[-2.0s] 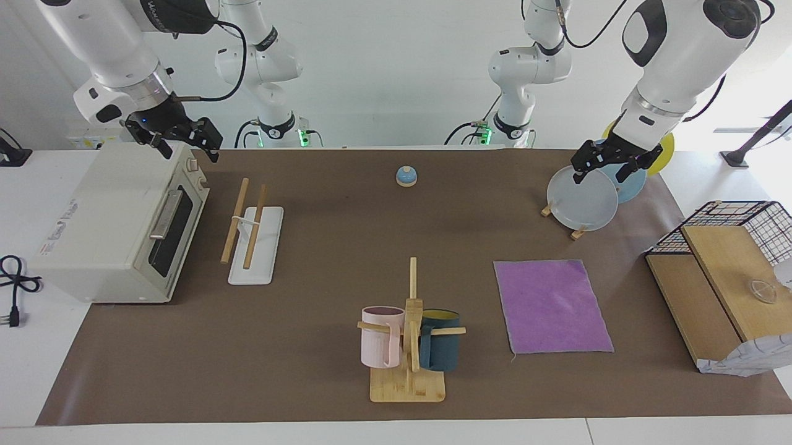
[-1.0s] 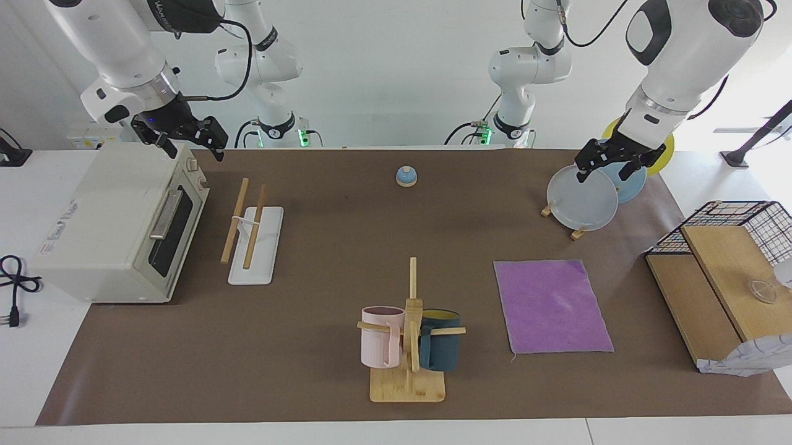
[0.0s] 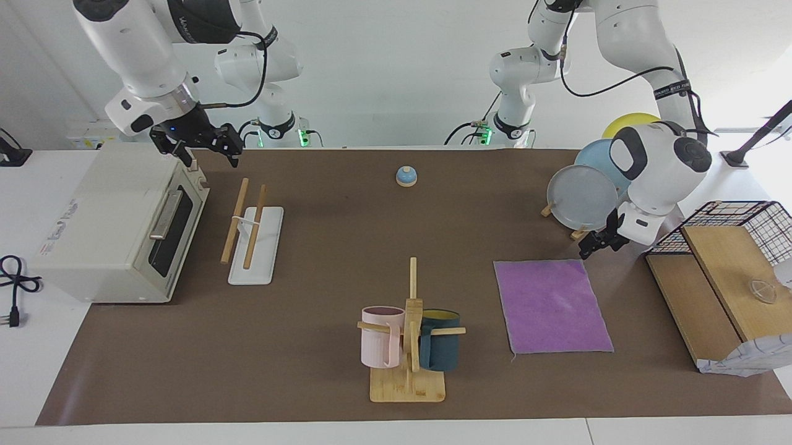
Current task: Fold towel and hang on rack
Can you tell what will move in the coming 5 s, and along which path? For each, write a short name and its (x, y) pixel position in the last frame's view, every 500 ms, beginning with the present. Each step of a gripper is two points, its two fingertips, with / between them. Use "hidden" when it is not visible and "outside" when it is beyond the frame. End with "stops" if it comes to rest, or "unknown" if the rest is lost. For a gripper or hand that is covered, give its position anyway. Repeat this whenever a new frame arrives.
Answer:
purple and grey towel: (552, 305) (552, 305) (552, 305) (552, 305) (552, 305) (552, 305) (547, 304) (511, 292) stops
robot's left gripper: (585, 258)/(614, 250) (576, 269)/(602, 259) (573, 270)/(592, 261) (574, 270)/(585, 265) (579, 267)/(580, 267) (578, 268)/(579, 268) (561, 258)/(562, 258) (488, 247)/(489, 247) (478, 255)/(478, 255) (478, 261)/(478, 261) (473, 272)/(474, 272)
robot's right gripper: (193, 164)/(236, 164) (230, 167)/(271, 163) (228, 165)/(267, 161) (232, 164)/(271, 162) (255, 171)/(289, 171) (279, 165)/(307, 168) (292, 163)/(319, 166) (318, 170)/(342, 172) stops

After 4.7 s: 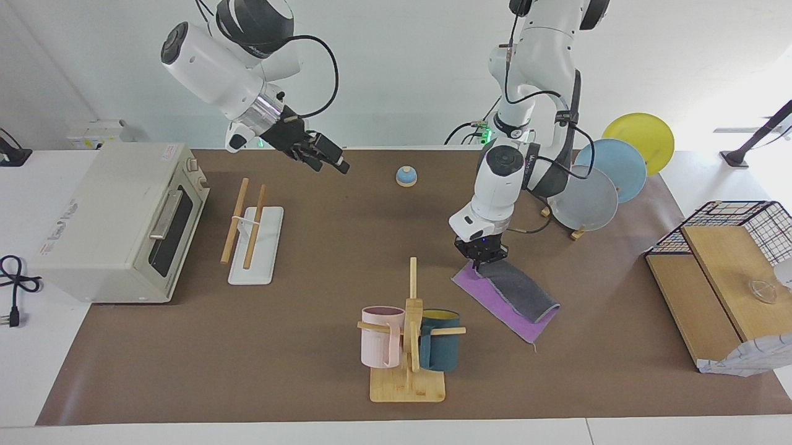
purple and grey towel: (509, 297) (507, 298) (506, 297) (506, 297) (506, 297) (506, 297) (506, 297) (506, 296) (504, 295) (505, 292) (500, 275)
robot's left gripper: (476, 268)/(476, 268) (471, 274)/(471, 274) (488, 268)/(514, 269) (494, 267)/(521, 263) (501, 274)/(519, 265) (504, 277)/(519, 267) (494, 275)/(507, 267) (497, 274)/(502, 271) (499, 273)/(500, 272) (498, 272)/(498, 272) (510, 262)/(510, 261)
robot's right gripper: (321, 168)/(346, 170) (321, 168)/(346, 170) (321, 169)/(346, 170) (321, 169)/(346, 171) (321, 169)/(346, 171) (322, 168)/(347, 169) (322, 168)/(347, 169) (322, 168)/(347, 169) (325, 166)/(349, 170) (353, 161)/(373, 168) (371, 163)/(387, 170)

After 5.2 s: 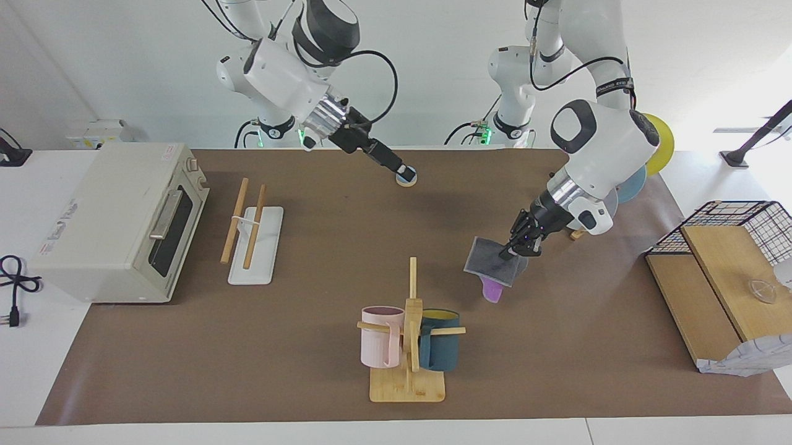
purple and grey towel: (496, 266) (470, 241) (460, 230) (456, 227) (455, 226) (455, 226) (454, 226) (449, 229) (424, 230) (342, 216) (278, 205)
robot's left gripper: (505, 257)/(505, 256) (481, 230)/(481, 229) (465, 218)/(465, 217) (463, 216)/(463, 215) (464, 217)/(464, 216) (465, 218)/(464, 217) (461, 216)/(461, 216) (459, 217)/(458, 216) (463, 226)/(449, 201) (481, 232)/(467, 202) (545, 241)/(541, 218)
robot's right gripper: (401, 171)/(413, 179) (431, 201)/(437, 213) (436, 214)/(443, 228) (439, 212)/(447, 226) (411, 220)/(424, 235) (435, 208)/(447, 224) (441, 217)/(449, 227) (447, 223)/(447, 224) (421, 220)/(422, 220) (336, 191)/(337, 191) (272, 188)/(273, 188)

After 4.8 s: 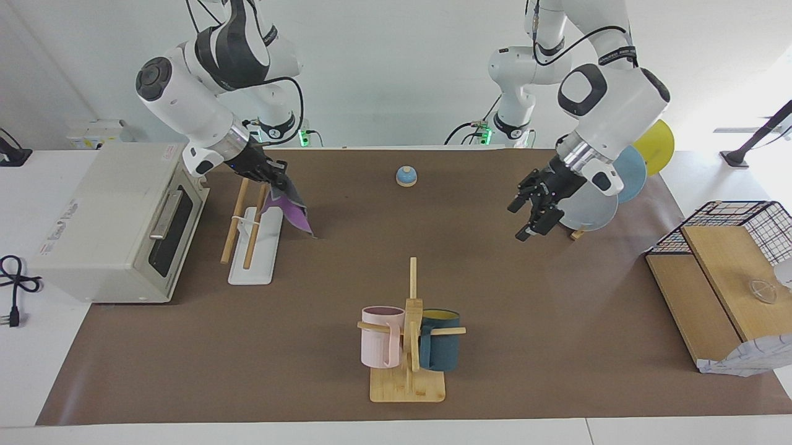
purple and grey towel: (286, 204) (265, 208) (245, 212) (240, 213) (239, 215) (245, 217) (254, 219) stops
robot's left gripper: (518, 238)/(509, 212) (570, 239)/(581, 223) (585, 213)/(617, 205) (581, 198)/(618, 194) (584, 192)/(621, 188) (587, 187)/(626, 182) stops
robot's right gripper: (284, 187)/(285, 187) (249, 194)/(250, 194) (214, 198)/(215, 198) (202, 209)/(203, 209) (202, 212)/(203, 212) (190, 212)/(208, 210) (178, 210)/(216, 206) (172, 176)/(215, 171) (177, 166)/(222, 164) (172, 173)/(217, 172) (168, 173)/(212, 172)

